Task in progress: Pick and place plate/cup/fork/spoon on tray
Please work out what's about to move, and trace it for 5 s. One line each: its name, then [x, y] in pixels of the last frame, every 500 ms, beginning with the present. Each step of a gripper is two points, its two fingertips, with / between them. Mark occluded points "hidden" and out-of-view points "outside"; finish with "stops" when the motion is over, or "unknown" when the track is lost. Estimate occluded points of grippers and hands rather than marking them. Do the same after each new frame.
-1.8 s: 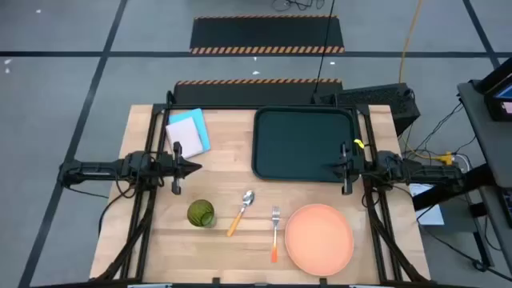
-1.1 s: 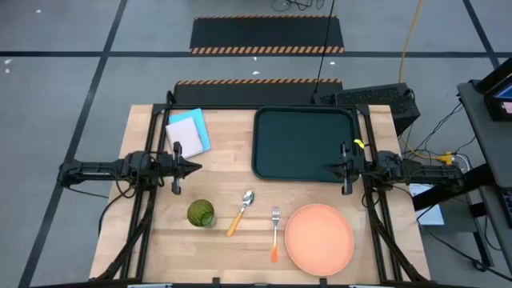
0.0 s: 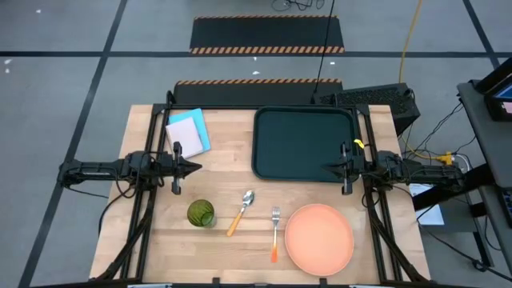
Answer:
robot's left gripper: [202, 167]/[202, 167] [202, 167]/[202, 167] [202, 167]/[202, 167] [202, 167]/[202, 167] [202, 167]/[202, 167] [202, 167]/[202, 167] [198, 160]/[198, 161] [197, 158]/[197, 158] [210, 193]/[210, 194] [210, 232]/[210, 233] [207, 223]/[207, 238]

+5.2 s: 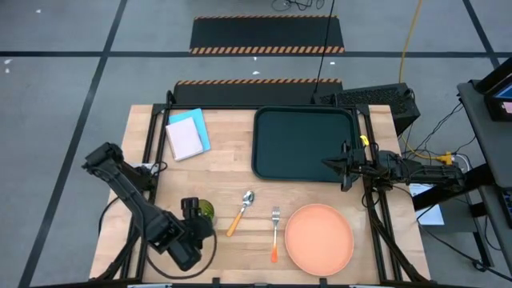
green textured cup: [202, 214] [202, 214] [215, 199] [237, 177] [261, 153] [275, 136] [282, 107] [279, 102] [274, 108] [270, 111] [268, 113]
robot's left gripper: [206, 218]/[207, 234] [200, 218]/[201, 228] [210, 217]/[210, 217] [232, 191]/[232, 191] [262, 160]/[262, 161] [272, 147]/[272, 148] [277, 121]/[277, 121] [280, 104]/[280, 104] [270, 114]/[270, 115] [265, 120]/[265, 120] [266, 115]/[266, 117]
robot's right gripper: [322, 161]/[322, 161] [322, 161]/[322, 161] [322, 160]/[322, 160] [321, 162]/[321, 162] [319, 164]/[319, 164] [315, 162]/[315, 162] [311, 167]/[311, 167] stops

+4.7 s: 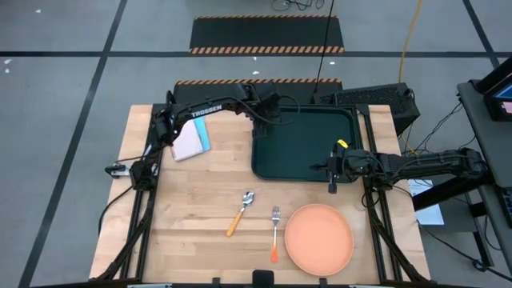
robot's left gripper: [265, 120]/[265, 120] [267, 113]/[267, 116] [267, 110]/[268, 114] [270, 112]/[271, 116] [272, 110]/[273, 115] [276, 133]/[276, 137] [263, 172]/[263, 173] [251, 201]/[251, 201] [260, 219]/[260, 219] [271, 235]/[271, 236] [269, 239]/[269, 239]
robot's right gripper: [309, 166]/[309, 166] [310, 166]/[310, 166] [310, 166]/[310, 166] [310, 166]/[310, 166] [309, 167]/[309, 164] [309, 167]/[309, 164] [312, 184]/[312, 181] [325, 243]/[324, 240] [343, 274]/[340, 264] [348, 285]/[344, 273] [341, 279]/[336, 268]

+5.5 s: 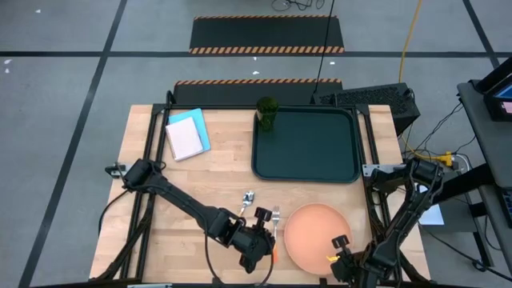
peach round plate: [318, 238] [318, 240] [320, 213] [318, 175] [314, 150] [311, 142] [308, 142] [304, 142] stops
robot's left gripper: [273, 239]/[273, 239] [274, 228]/[274, 229] [262, 213]/[262, 214] [255, 212]/[255, 213] [263, 218]/[263, 218] [265, 224]/[265, 225] [265, 223]/[265, 224] [266, 222]/[266, 223] [266, 220]/[266, 221] [271, 224]/[272, 225] [272, 222]/[272, 225]
robot's right gripper: [338, 271]/[336, 267] [336, 275]/[336, 274] [331, 250]/[331, 250] [320, 206]/[320, 206] [308, 177]/[308, 177] [297, 171]/[297, 171] [299, 167]/[299, 167] [296, 169]/[296, 168] [295, 168]/[296, 164] [292, 180]/[294, 172] [297, 186]/[299, 178]

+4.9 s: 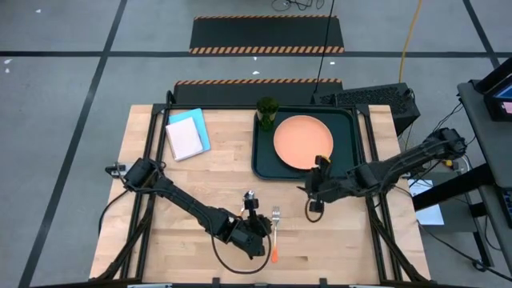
fork with orange handle: [275, 234] [275, 234] [275, 234] [275, 234] [275, 234] [276, 232] [281, 223] [288, 202] [290, 202] [292, 204] [295, 202]
robot's left gripper: [272, 222]/[272, 223] [271, 222]/[272, 232] [274, 225]/[272, 235] [281, 236]/[278, 246] [276, 227]/[272, 235] [279, 228]/[272, 234] [280, 215]/[278, 218] [280, 200]/[280, 202] [278, 201]/[278, 207] [267, 192]/[267, 202] [246, 174]/[249, 184]
robot's right gripper: [297, 185]/[298, 177] [299, 187]/[301, 179] [299, 187]/[301, 179] [300, 192]/[301, 184] [301, 193]/[301, 185] [302, 197]/[303, 189] [303, 198]/[303, 190] [296, 197]/[296, 190] [286, 204]/[286, 194] [282, 210]/[282, 200] [278, 211]/[278, 201]

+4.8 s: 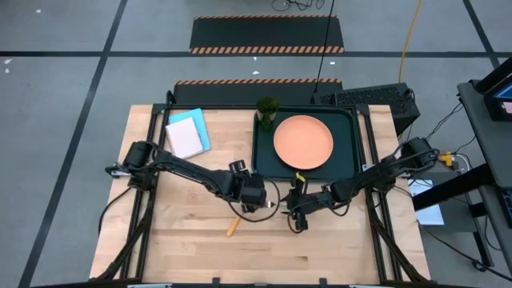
fork with orange handle: [294, 204] [297, 199] [300, 195] [310, 170] [332, 152] [341, 150] stops
robot's left gripper: [250, 177]/[253, 186] [239, 169]/[242, 178] [239, 171]/[242, 180] [235, 173]/[239, 181] [242, 177]/[246, 186] [249, 179]/[252, 188] stops
robot's right gripper: [280, 211]/[279, 201] [277, 207]/[277, 199] [278, 200]/[278, 199] [299, 165]/[299, 165] [326, 145]/[326, 145] [339, 140]/[339, 140] [339, 142]/[339, 142] [337, 141]/[337, 141] [336, 143]/[336, 143] [334, 142]/[337, 142] [329, 136]/[334, 136]

